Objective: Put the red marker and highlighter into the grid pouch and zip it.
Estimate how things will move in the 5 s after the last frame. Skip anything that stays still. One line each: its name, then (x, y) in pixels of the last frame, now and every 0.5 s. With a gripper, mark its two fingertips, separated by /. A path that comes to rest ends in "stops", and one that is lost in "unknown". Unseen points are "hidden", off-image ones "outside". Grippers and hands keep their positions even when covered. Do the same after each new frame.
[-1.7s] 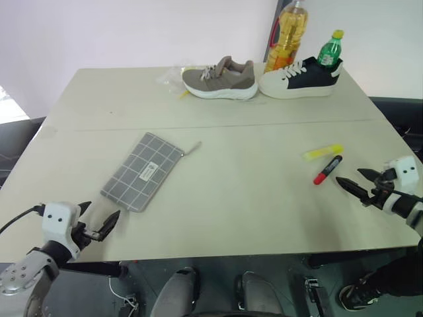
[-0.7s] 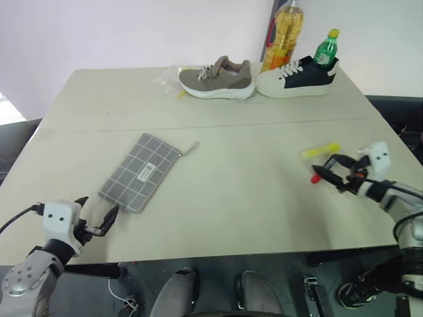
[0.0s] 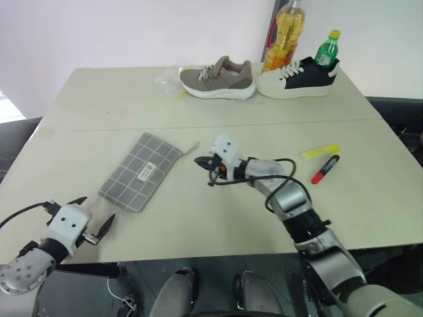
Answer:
grey grid pouch: (140, 172) (141, 171) (141, 170) (141, 169) (142, 169) (154, 161) (168, 152) (183, 145) (189, 148) (195, 151) (208, 152)
red and black marker: (326, 170) (322, 168) (320, 168) (318, 167) (317, 166) (316, 166) (316, 166) (314, 165) (315, 165) stops
yellow highlighter: (321, 151) (317, 150) (315, 150) (313, 150) (312, 149) (312, 149) (311, 149) (310, 147) (311, 148) stops
left gripper: (87, 197)/(115, 213) (100, 190)/(125, 209) (111, 185)/(132, 207) (116, 182)/(135, 206) (122, 180)/(139, 205) (133, 171)/(145, 189) (145, 163)/(151, 171) (160, 158)/(162, 160) (166, 161)/(168, 163) (171, 164)/(174, 166) (180, 163)/(183, 165)
right gripper: (194, 160)/(196, 158) (171, 168)/(173, 166) (157, 175)/(159, 172) (167, 176)/(169, 174) (176, 178)/(178, 176) (195, 160)/(197, 157) (213, 139)/(215, 136) (225, 131)/(228, 129) (225, 131)/(229, 128) (226, 131)/(230, 128) (215, 146)/(217, 143)

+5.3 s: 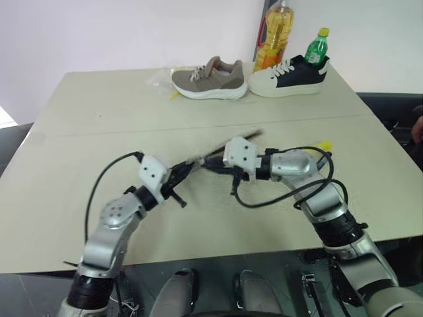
grey grid pouch: (223, 152) (231, 164) (226, 150) (221, 136) (229, 136) (233, 136) (239, 140) (243, 147) (243, 152) (218, 139) (218, 138)
red and black marker: (319, 166) (322, 168) (324, 169) (327, 170) (334, 169) (346, 124) (274, 122) (256, 143) (251, 156) hidden hidden
yellow highlighter: (314, 149) (317, 150) (320, 151) (322, 152) (318, 145) (302, 136) (303, 136) (303, 136) (303, 136) (301, 136) (299, 137)
left gripper: (192, 161)/(195, 164) (200, 158)/(202, 162) (198, 154)/(200, 157) (196, 149)/(198, 152) (200, 149)/(203, 151) (203, 149)/(206, 151) (205, 150)/(207, 153) (206, 152)/(209, 155) (210, 163)/(211, 167) (186, 145)/(188, 147) (186, 145)/(189, 148)
right gripper: (200, 164)/(202, 160) (204, 178)/(206, 164) (262, 169)/(264, 160) (320, 160)/(323, 156) (328, 164)/(334, 161) (341, 120)/(348, 117) (282, 127)/(286, 120) (274, 144)/(276, 137) (249, 160)/(251, 140) (292, 127)/(315, 117) (289, 136)/(306, 132)

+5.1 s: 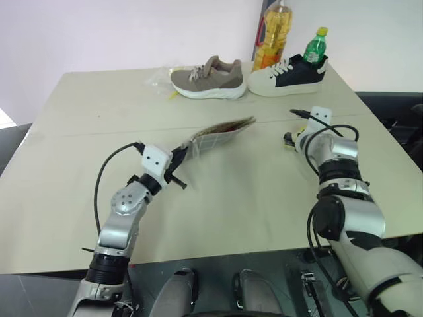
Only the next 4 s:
grey grid pouch: (218, 137) (220, 138) (222, 139) (229, 143) (239, 150) (238, 140) (236, 114) (241, 125) (239, 139)
red and black marker: hidden hidden (226, 135) (230, 138) hidden (241, 145) hidden hidden hidden
yellow highlighter: (298, 137) (293, 122) (285, 114) (263, 140) (253, 151) hidden hidden hidden hidden
left gripper: (186, 145)/(189, 148) (188, 147)/(191, 150) (190, 149)/(193, 152) (196, 152)/(198, 155) (205, 160)/(207, 164) (208, 151)/(210, 155) (216, 131)/(218, 133) (214, 136)/(216, 138) (204, 145)/(207, 147)
right gripper: (288, 137)/(304, 135) (291, 129)/(301, 123) (289, 124)/(297, 113) (271, 147)/(272, 135) (259, 153)/(260, 136) (247, 148)/(256, 115) (227, 154)/(241, 137) (241, 136)/(244, 133) (299, 112)/(301, 110)

